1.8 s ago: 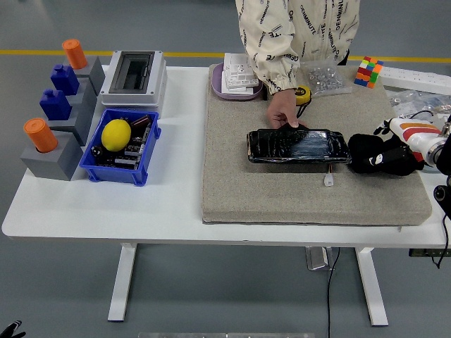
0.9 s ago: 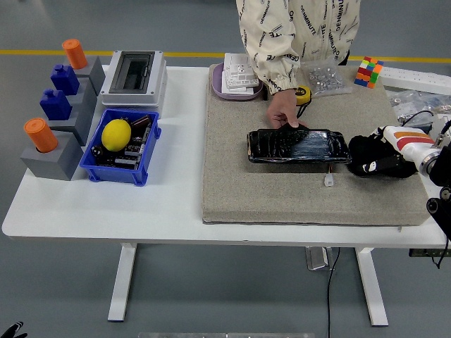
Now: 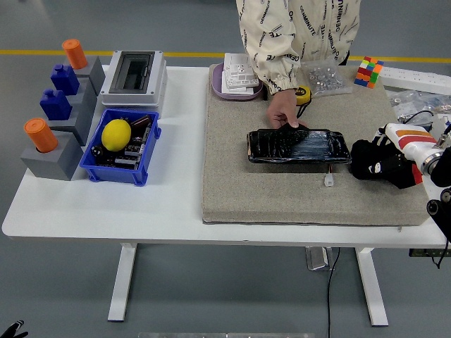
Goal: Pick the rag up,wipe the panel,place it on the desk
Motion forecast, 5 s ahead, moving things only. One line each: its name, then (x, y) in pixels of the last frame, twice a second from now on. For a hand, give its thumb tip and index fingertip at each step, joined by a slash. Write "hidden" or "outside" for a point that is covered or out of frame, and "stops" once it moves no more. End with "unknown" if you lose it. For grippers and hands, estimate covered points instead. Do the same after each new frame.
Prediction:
black rag: (385, 162) (389, 160) (392, 154) (391, 142) (378, 133) (359, 133) (341, 137) (313, 139) (282, 142) (274, 146) (298, 143)
right robot hand: (365, 168)/(373, 146) (370, 165)/(377, 143) (373, 158)/(380, 136) (372, 146)/(378, 124) (359, 138)/(365, 115) (341, 140)/(345, 116) (324, 145)/(326, 120) (295, 148)/(295, 123) (265, 155)/(262, 128) (260, 159)/(255, 132) (286, 154)/(283, 128)
left robot hand: (27, 332)/(23, 321) (28, 332)/(24, 321) (27, 333)/(23, 322) (24, 336)/(20, 326) (22, 337)/(17, 328) (21, 337)/(17, 327) (21, 337)/(17, 326) (21, 336)/(16, 325) (20, 337)/(16, 325) stops
human hand on the right: outside outside outside outside outside (368, 48)/(384, 56) (355, 61)/(382, 71) (352, 67)/(379, 76) stops

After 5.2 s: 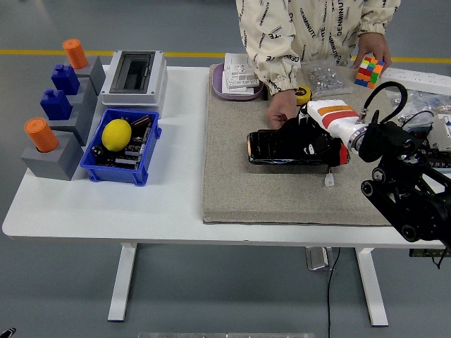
black rag: (313, 141) (353, 141) (358, 139) (333, 139) (300, 140) (271, 146) (279, 145) (321, 142) (359, 143) (362, 142) (339, 142)
right robot hand: (301, 151)/(299, 125) (341, 149)/(342, 123) (345, 147)/(345, 122) (320, 148)/(319, 122) (287, 151)/(283, 125) (259, 161)/(252, 134) (268, 158)/(260, 132) (313, 152)/(310, 125) (350, 153)/(351, 127) (352, 153)/(352, 126) (327, 154)/(325, 126)

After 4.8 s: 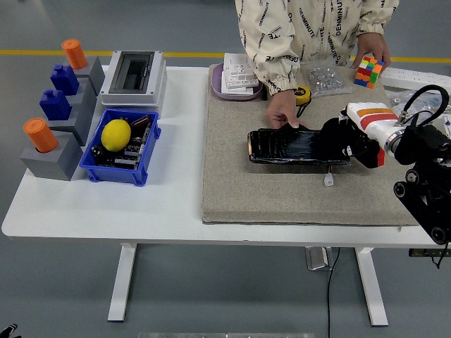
black rag: (352, 142) (320, 142) (284, 144) (259, 154) (268, 150) (304, 145) (337, 147) (372, 152) (384, 153) (385, 155) (385, 157)
right robot hand: (340, 152)/(339, 125) (307, 156)/(304, 127) (273, 162)/(265, 134) (250, 173)/(238, 146) (259, 167)/(249, 141) (293, 161)/(287, 133) (328, 161)/(326, 134) (364, 165)/(364, 137) (373, 163)/(374, 135) (374, 163)/(376, 136) (373, 164)/(376, 138)

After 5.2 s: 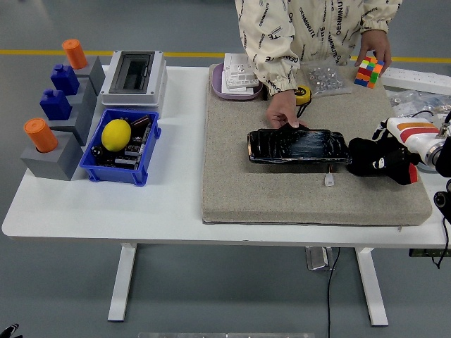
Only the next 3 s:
right robot hand: (369, 164)/(373, 139) (368, 163)/(374, 130) (373, 162)/(380, 127) (373, 166)/(380, 130) (375, 168)/(382, 132) (377, 165)/(384, 129) (378, 165)/(385, 128)
human hand on the right: (356, 65)/(380, 75) (392, 59)/(401, 70) (405, 113)/(412, 120) (399, 129)/(411, 140) (396, 135)/(408, 144) (396, 136)/(407, 144) (397, 129)/(407, 140)

